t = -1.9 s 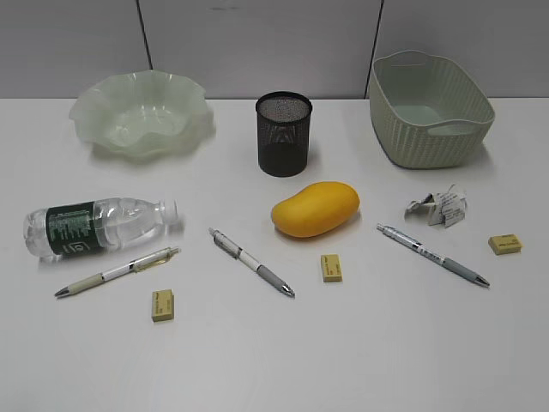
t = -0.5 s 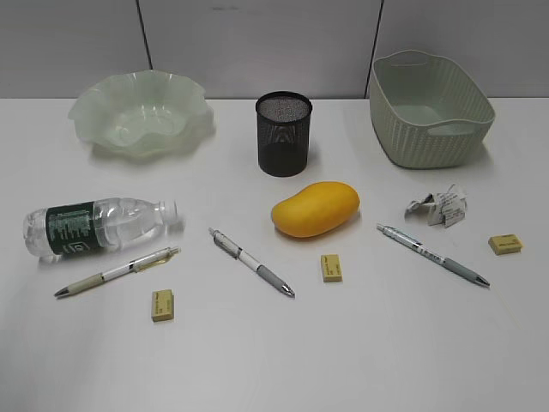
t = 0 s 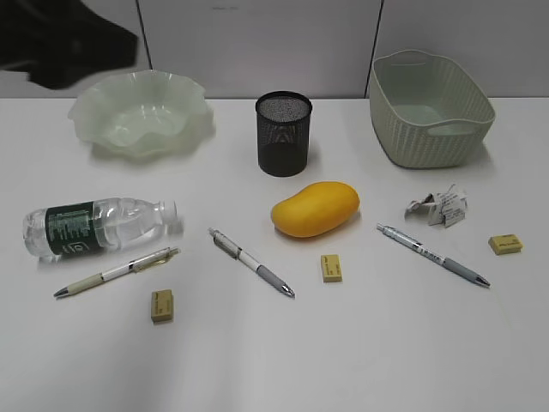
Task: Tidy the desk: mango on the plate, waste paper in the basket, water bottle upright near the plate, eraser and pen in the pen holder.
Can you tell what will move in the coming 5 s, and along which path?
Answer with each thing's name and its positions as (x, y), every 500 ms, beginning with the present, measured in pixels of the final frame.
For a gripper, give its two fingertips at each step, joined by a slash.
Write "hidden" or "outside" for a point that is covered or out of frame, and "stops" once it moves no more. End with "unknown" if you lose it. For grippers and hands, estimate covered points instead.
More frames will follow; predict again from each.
yellow mango: (315, 209) (315, 209) (315, 209) (315, 206) (316, 204) (312, 163) (302, 72) (236, 17) (98, 8) (118, 56) (133, 97)
robot's left gripper: (79, 34)/(131, 49) (222, 120)/(263, 142) (260, 167)/(294, 194) (275, 197)/(305, 224) (282, 211)/(311, 238) (285, 209)/(312, 233) (295, 112)/(326, 137) (189, 38)/(224, 56) (71, 26)/(109, 37) (95, 77)/(129, 84) (113, 117)/(145, 122)

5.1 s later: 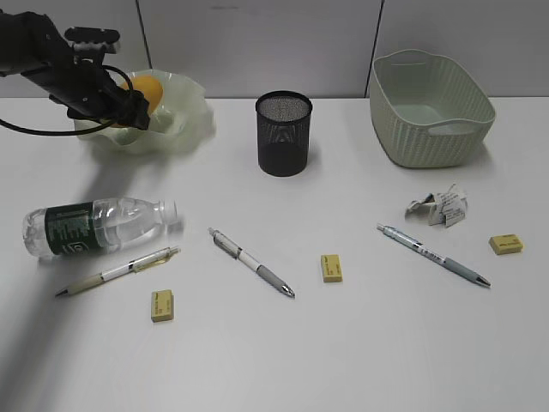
yellow mango: (135, 102) (136, 118) stops
robot's left gripper: (113, 119)/(146, 123) (110, 107)/(144, 112) (94, 100)/(130, 104) (74, 113)/(109, 114) (42, 116)/(80, 115) outside/(34, 201) outside outside outside stops
robot's right gripper: outside outside outside outside outside outside outside outside outside (487, 149)/(527, 154) (425, 166)/(468, 175)

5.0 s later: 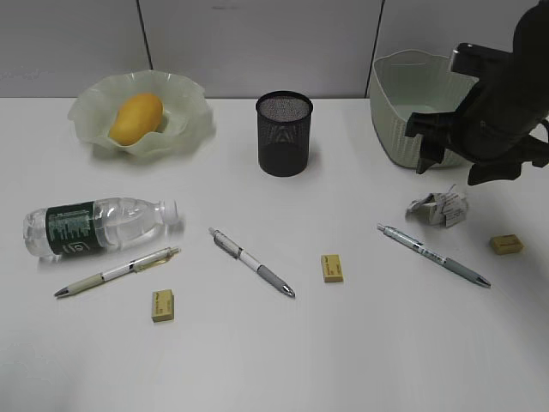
crumpled waste paper: (438, 207) (438, 206) (438, 201) (433, 185) (437, 185) (444, 187) (444, 187) (444, 187) (445, 191) (459, 176) (479, 122)
robot's right gripper: (422, 167)/(467, 178) (415, 199)/(460, 209) (421, 206)/(451, 212) (431, 193)/(434, 193) (443, 192)/(443, 192) (440, 175)/(459, 178) (433, 163)/(479, 167) (422, 168)/(465, 170) (417, 190)/(445, 189) (431, 173)/(461, 172) (446, 125)/(480, 126)

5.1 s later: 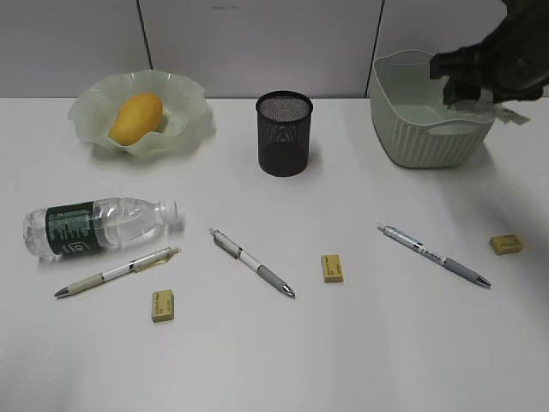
crumpled waste paper: (484, 109) (452, 62) hidden hidden hidden hidden hidden hidden hidden hidden hidden
robot's right gripper: (447, 96)/(481, 96) (419, 41)/(449, 40) (409, 62)/(447, 60) (417, 65)/(457, 64) (441, 79)/(470, 77) (509, 61)/(510, 61) outside outside outside outside outside

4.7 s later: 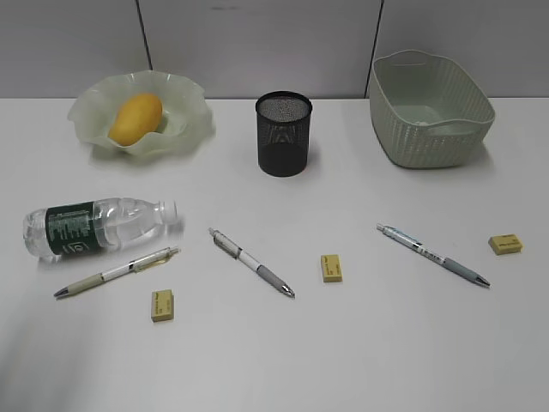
clear water bottle with green label: (99, 227) (99, 227) (99, 227) (99, 227) (99, 227) (96, 228) (94, 229) (91, 229) (76, 206) (58, 174) (41, 157)
robot's left gripper: outside outside (26, 123)/(63, 153) (63, 156)/(88, 189) (86, 191)/(104, 224) (104, 202)/(119, 233) (96, 216)/(110, 245) (92, 223)/(109, 247) (84, 190)/(107, 212) (62, 167)/(93, 182) (9, 125)/(52, 135)

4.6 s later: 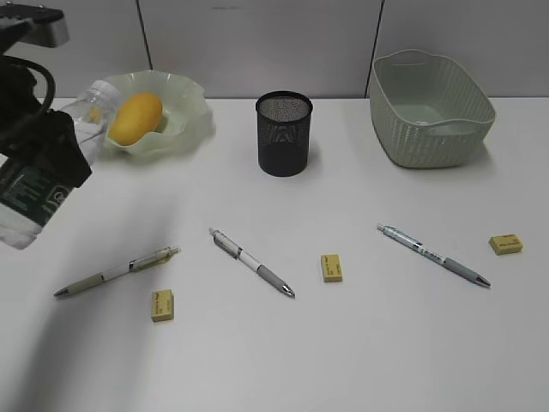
clear water bottle with green label: (52, 166) (36, 153) (20, 141) (12, 131) (40, 133) (51, 139) (57, 146) (62, 153) stops
robot's left gripper: (44, 163)/(78, 176) outside/(39, 118) outside outside/(35, 105) (30, 139)/(71, 137) (51, 147)/(89, 146) (49, 145)/(94, 145) (44, 155)/(90, 156) (30, 168)/(79, 171) outside/(28, 177) outside

